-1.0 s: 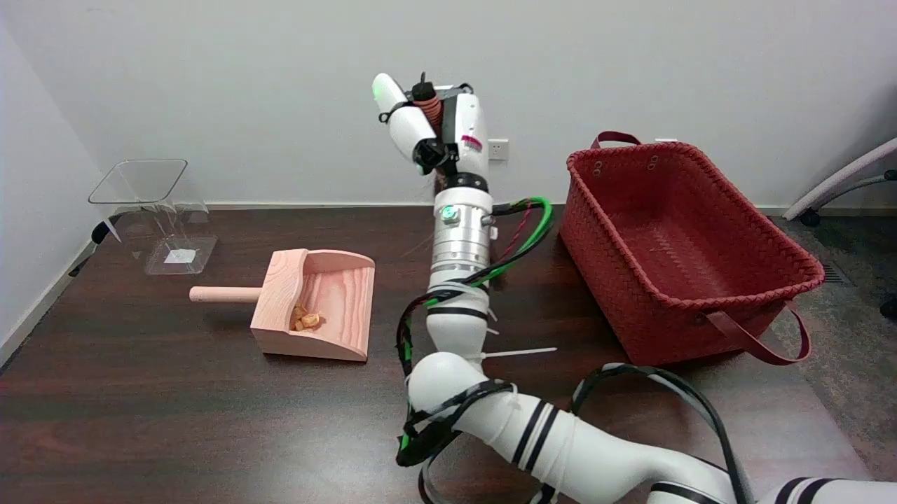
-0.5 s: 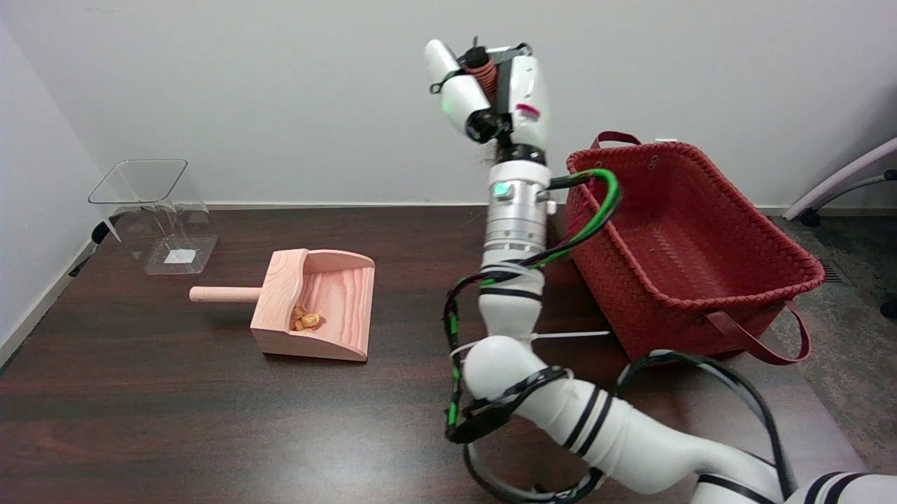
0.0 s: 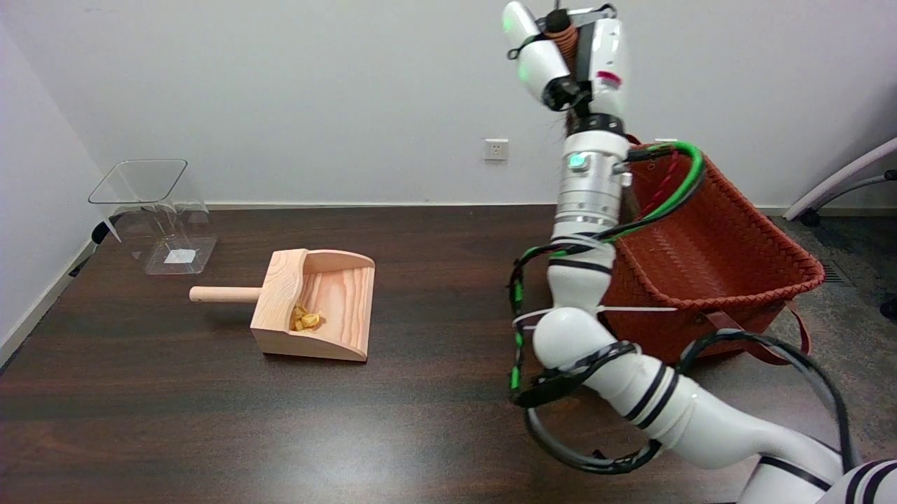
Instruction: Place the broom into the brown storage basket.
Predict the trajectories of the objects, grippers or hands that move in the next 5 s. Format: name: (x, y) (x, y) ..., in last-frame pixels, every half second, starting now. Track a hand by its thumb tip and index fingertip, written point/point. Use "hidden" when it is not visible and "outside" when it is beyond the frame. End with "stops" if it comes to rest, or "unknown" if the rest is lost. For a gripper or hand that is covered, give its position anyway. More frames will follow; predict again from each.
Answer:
small brown hand broom: (573, 99) (632, 101) (662, 128) (653, 154) (636, 174) (630, 193) (625, 211) (625, 211) (622, 221) stops
white five-fingered robot hand: (513, 7)/(541, 22) (582, 6)/(610, 23) (626, 36)/(651, 55) (616, 64)/(641, 80) (593, 85)/(617, 100) (582, 106)/(605, 119) (570, 126)/(593, 137) (576, 127)/(589, 123) (555, 136)/(607, 94) (577, 125)/(642, 83) (598, 114)/(677, 72)

